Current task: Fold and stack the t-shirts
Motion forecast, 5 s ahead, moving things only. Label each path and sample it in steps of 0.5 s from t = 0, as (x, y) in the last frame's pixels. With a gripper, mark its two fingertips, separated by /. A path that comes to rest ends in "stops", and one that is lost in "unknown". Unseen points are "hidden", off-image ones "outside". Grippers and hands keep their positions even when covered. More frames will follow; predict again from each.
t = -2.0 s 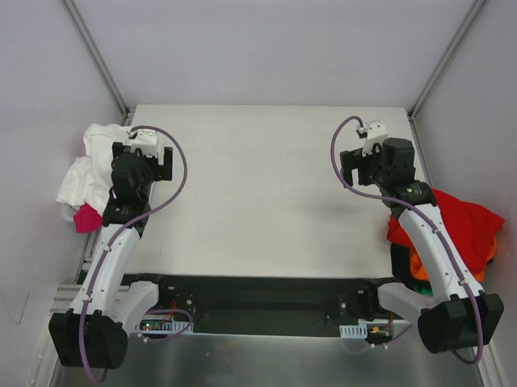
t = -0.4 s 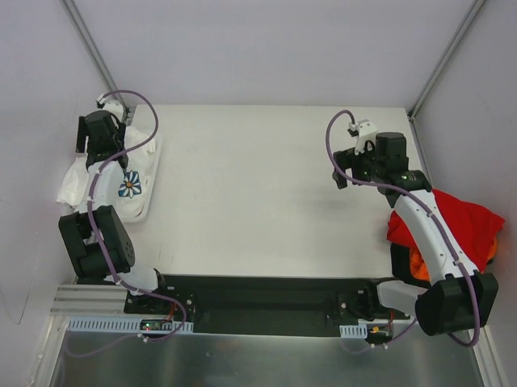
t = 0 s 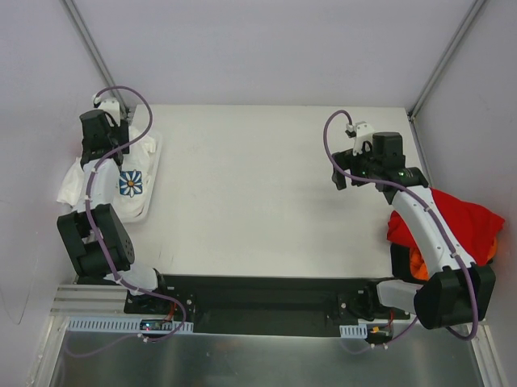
white t-shirt with blue daisy print: (109, 173) (109, 173) (117, 150) (197, 101) (216, 150) (240, 181) (250, 187) (242, 170) (234, 157) (256, 148) (267, 162)
robot's left gripper: (98, 141)/(120, 142) (121, 144)/(122, 144) (127, 98)/(127, 98) (178, 54)/(178, 55) (227, 106)/(227, 106) (255, 143)/(255, 143) (273, 150)/(273, 150) (265, 123)/(266, 123) (243, 104)/(244, 104) (264, 94)/(265, 94) (276, 112)/(278, 114)
robot's right gripper: (333, 178)/(358, 169) (332, 180)/(357, 171) (329, 183)/(353, 174) (329, 183)/(353, 174) (330, 183)/(354, 173) (329, 183)/(353, 173) (328, 183)/(352, 174) (327, 184)/(351, 174) stops

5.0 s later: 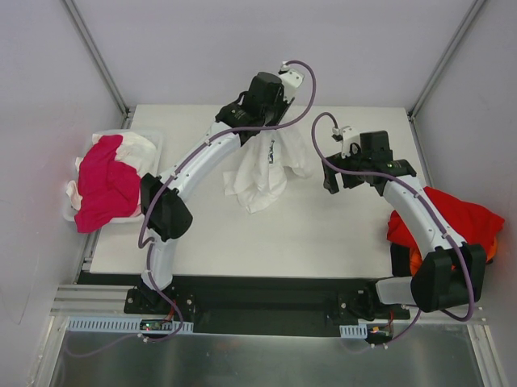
robot's left gripper: (273, 110)/(279, 115) (234, 102)/(260, 117) (197, 128)/(223, 141) (173, 121)/(201, 131) (173, 126)/(199, 136) (175, 135)/(201, 145) (176, 144)/(202, 154) (180, 148)/(205, 159) (204, 161)/(227, 175) (223, 172)/(243, 184) (239, 181)/(257, 192)
robot's right gripper: (324, 185)/(347, 175) (314, 188)/(336, 175) (279, 208)/(294, 189) (257, 209)/(268, 190) (248, 218)/(256, 198) (245, 217)/(252, 198) (248, 211)/(254, 195) (253, 198)/(253, 198) (269, 206)/(269, 206) (284, 205)/(284, 205) (286, 187)/(286, 187)

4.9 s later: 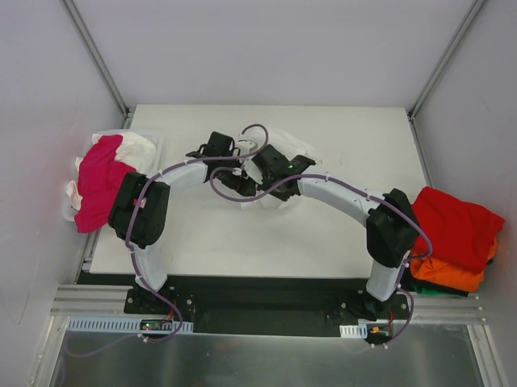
robot's left gripper: (238, 182)/(256, 193) (240, 182)/(258, 191) (244, 185)/(260, 193) (246, 186)/(262, 198) (249, 183)/(263, 196) (253, 186)/(267, 199) (258, 192)/(263, 197) (261, 196)/(261, 196) (251, 171)/(251, 171) (237, 154)/(238, 154) (226, 146)/(227, 146)
robot's right gripper: (283, 192)/(283, 192) (295, 181)/(295, 181) (303, 177)/(303, 177) (301, 179)/(301, 179) (300, 182)/(300, 182) (300, 183)/(300, 183) (301, 184)/(301, 184) (303, 185)/(303, 185) (309, 170)/(309, 170) (330, 153)/(330, 153) (343, 148)/(343, 148)

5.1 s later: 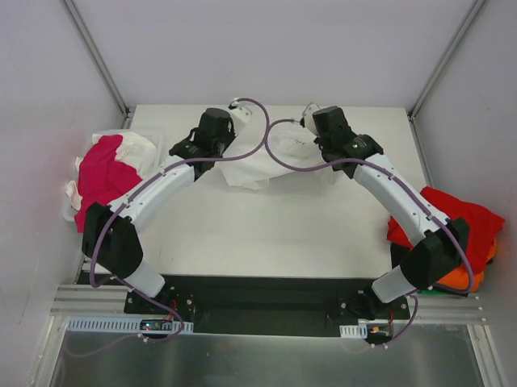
white t-shirt with blue daisy print: (276, 156) (283, 151) (286, 148) (287, 154) (289, 160) (293, 165) (296, 169) stops
robot's left gripper: (216, 138)/(216, 138) (207, 126)/(207, 127) (206, 126)/(207, 126) (210, 126)/(211, 126) (226, 143)/(226, 143) (225, 141)/(244, 156) (235, 164)/(253, 182) (243, 174)/(256, 189) (242, 170)/(251, 179) stops
robot's right gripper: (352, 139)/(352, 139) (367, 110)/(367, 110) (372, 98)/(372, 98) (355, 112)/(355, 112) (343, 127)/(343, 127) (336, 132)/(336, 132) (335, 138)/(335, 138) (337, 141)/(337, 141) stops

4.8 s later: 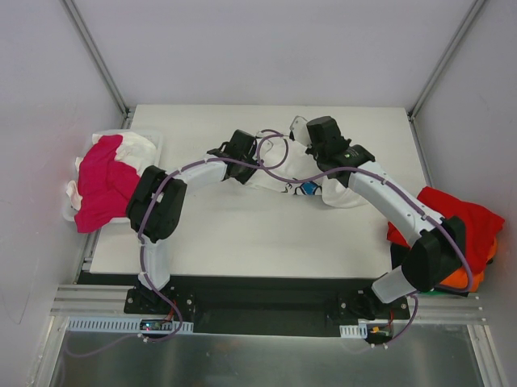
white t-shirt with blue daisy print: (296, 169) (296, 169) (296, 170) (293, 164) (289, 162) (289, 151) (289, 140) (277, 158) (267, 180) (269, 185) (271, 189)
robot's left gripper: (242, 172)/(248, 177) (242, 176)/(246, 180) (244, 181)/(244, 181) (237, 148)/(237, 148) (223, 127)/(223, 127) (211, 96)/(211, 97) (198, 81)/(198, 81) (193, 81)/(194, 81) (199, 102)/(200, 102) (216, 128)/(216, 128) (217, 135)/(217, 136)
robot's right gripper: (340, 143)/(340, 143) (341, 142)/(341, 142) (342, 144)/(342, 144) (356, 136)/(356, 136) (382, 122)/(382, 122) (395, 105)/(395, 105) (393, 88)/(393, 88) (391, 94)/(400, 88) (375, 126)/(384, 119) (326, 186)/(334, 177) (304, 203)/(312, 193)

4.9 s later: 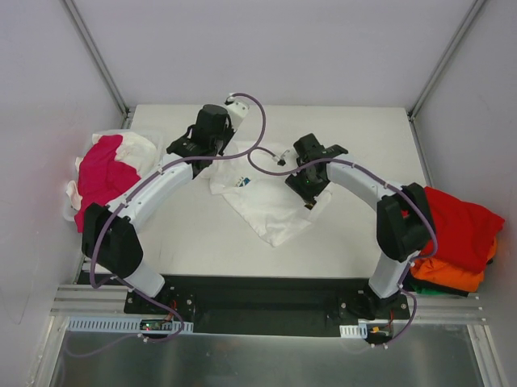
robot's left gripper: (217, 136)/(218, 136) (216, 133)/(216, 134) (216, 135)/(217, 135) (216, 137)/(217, 137) (216, 139)/(216, 139) (216, 140)/(216, 140) (218, 145)/(218, 145) (218, 147)/(218, 148) stops
robot's right gripper: (306, 202)/(315, 192) (296, 202)/(304, 194) (299, 202)/(305, 194) (298, 206)/(304, 199) (302, 204)/(303, 203) (307, 202)/(307, 202) (316, 180)/(316, 180) (315, 196)/(318, 193) (312, 197)/(316, 193) (314, 195)/(314, 195) (317, 183)/(317, 183)

